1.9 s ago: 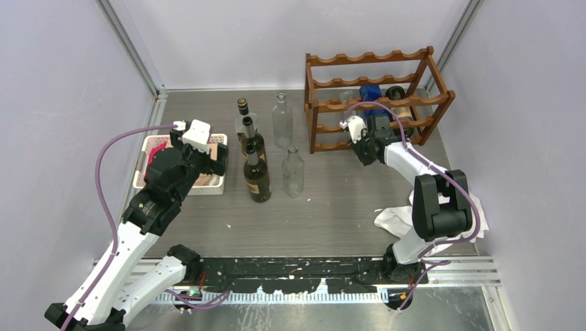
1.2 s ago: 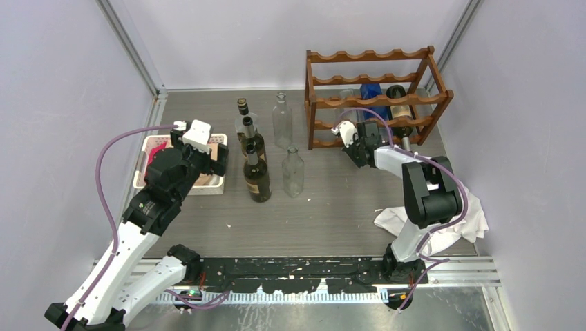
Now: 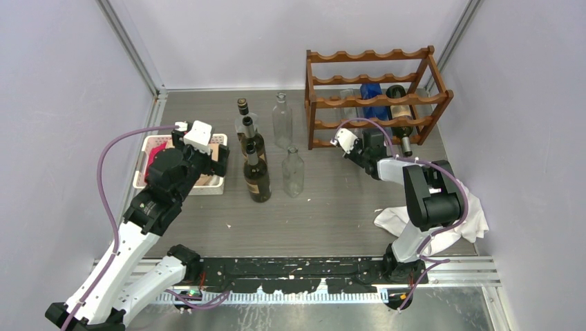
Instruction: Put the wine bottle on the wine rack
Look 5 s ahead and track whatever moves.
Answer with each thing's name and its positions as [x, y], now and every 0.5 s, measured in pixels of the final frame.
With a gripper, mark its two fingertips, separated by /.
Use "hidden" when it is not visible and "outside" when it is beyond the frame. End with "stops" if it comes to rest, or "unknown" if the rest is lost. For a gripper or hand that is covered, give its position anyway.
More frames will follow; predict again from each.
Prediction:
clear glass bottle: [293, 173] [293, 173] [293, 173] [293, 173] [293, 173] [293, 173] [298, 176] [323, 186] [336, 186] [340, 187] [338, 192]
robot's left gripper: [200, 139]/[228, 149] [200, 139]/[228, 149] [200, 139]/[229, 150] [199, 136]/[227, 150] [231, 174]/[249, 186] [234, 182]/[248, 192] [249, 189]/[261, 200] [301, 215]/[311, 245] [313, 186]/[326, 214] [319, 187]/[331, 211] [323, 196]/[330, 209]
robot's right gripper: [357, 153]/[357, 153] [357, 152]/[358, 152] [361, 158]/[362, 157] [339, 169]/[351, 148] [301, 163]/[309, 141] [281, 162]/[292, 145] [294, 162]/[299, 154] [340, 154]/[345, 151] [354, 162]/[358, 161] stops

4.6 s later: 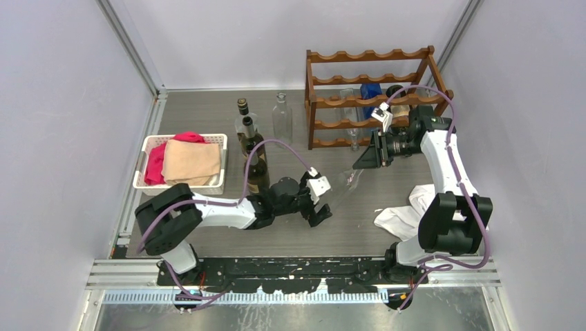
clear glass bottle: [341, 187] [337, 194] [334, 201] [331, 207] [327, 207] [324, 205] [326, 195] [331, 184] [339, 177] [345, 167] [337, 162]
robot's left gripper: [320, 191]/[332, 213] [321, 197]/[327, 211] [311, 203]/[313, 219] [306, 205]/[307, 221] [306, 206]/[306, 222] [306, 203]/[307, 222] [311, 183]/[316, 211] [295, 171]/[303, 202] [254, 166]/[270, 193] [199, 162]/[224, 180] [196, 160]/[222, 176]
robot's right gripper: [353, 166]/[356, 165] [353, 171]/[359, 167] [363, 200]/[365, 176] [358, 223]/[353, 201] [353, 216]/[352, 204] [352, 213]/[352, 204] [360, 204]/[364, 197] [362, 193]/[367, 187] [369, 173]/[374, 164] [361, 176]/[363, 166] [354, 169]/[356, 159]

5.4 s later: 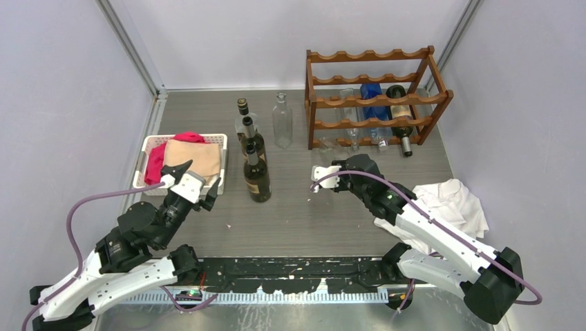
clear glass bottle: [330, 157] [331, 153] [332, 149] [331, 139] [329, 127] [329, 123] [329, 122] [329, 122] [329, 122] [329, 124] [328, 131]
robot's right gripper: [347, 168]/[348, 159] [345, 161]/[348, 152] [342, 162]/[345, 155] [338, 160]/[341, 153] [331, 148]/[333, 142] [330, 145]/[332, 139] [332, 142]/[334, 136] [332, 141]/[334, 136] [332, 142]/[335, 133] [327, 148]/[332, 133] [327, 157]/[335, 140]

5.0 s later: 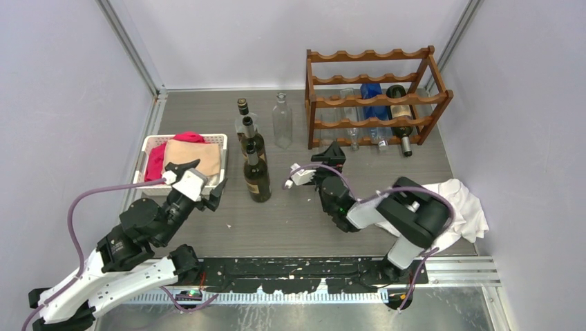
clear glass bottle: [328, 130] [328, 142] [330, 153] [333, 165] [333, 164] [333, 162] [333, 161] [333, 159] [333, 158] [333, 154] [331, 144]
robot's left gripper: [203, 160]/[228, 177] [204, 164]/[227, 182] [215, 171]/[237, 188] [256, 178]/[271, 192] [319, 212]/[325, 218] [338, 221]/[339, 223] [339, 203]/[340, 204] [337, 180]/[338, 181] [334, 176]/[335, 178] [316, 163]/[318, 167] [294, 170]/[297, 174]
robot's right gripper: [327, 157]/[335, 141] [342, 157]/[360, 137] [340, 180]/[357, 159] [333, 178]/[353, 167] [352, 167]/[371, 162] [364, 163]/[384, 162] [364, 164]/[384, 162] [366, 168]/[386, 165] [350, 196]/[364, 182] [340, 193]/[349, 189] [338, 177]/[345, 175]

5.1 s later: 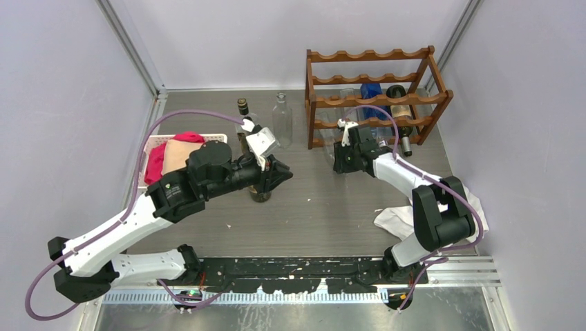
clear glass bottle: [331, 140] [330, 135] [329, 130] [328, 124] [327, 120] stops
robot's left gripper: [290, 170]/[293, 173] [288, 171]/[290, 175] [282, 173]/[284, 177] [280, 174]/[283, 178] [280, 177]/[283, 180] [277, 178]/[280, 182] [276, 178]/[279, 182] [271, 180]/[275, 186] [239, 171]/[247, 180] [223, 171]/[232, 179] [220, 170]/[230, 177]
robot's right gripper: [336, 168]/[343, 166] [325, 150]/[342, 150] [333, 167]/[338, 163] [334, 158]/[334, 158] [331, 155]/[335, 150] [331, 161]/[333, 148] [333, 162]/[333, 150] [341, 166]/[344, 147] [324, 158]/[341, 150] [322, 149]/[337, 146] [326, 145]/[335, 144]

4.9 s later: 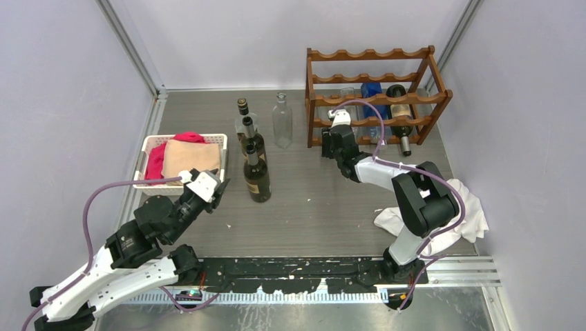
robot's left gripper: [221, 170]/[230, 177] [220, 169]/[229, 177] [219, 169]/[229, 176] [219, 167]/[238, 182] [270, 157]/[291, 178] [325, 152]/[353, 163] [318, 157]/[333, 160] [324, 143]/[337, 148] [324, 146]/[333, 152] stops
robot's right gripper: [325, 144]/[335, 143] [327, 144]/[334, 143] [327, 144]/[334, 144] [327, 147]/[352, 144] [336, 118]/[359, 112] [360, 83]/[386, 83] [373, 134]/[396, 138] [380, 130]/[399, 137] stops

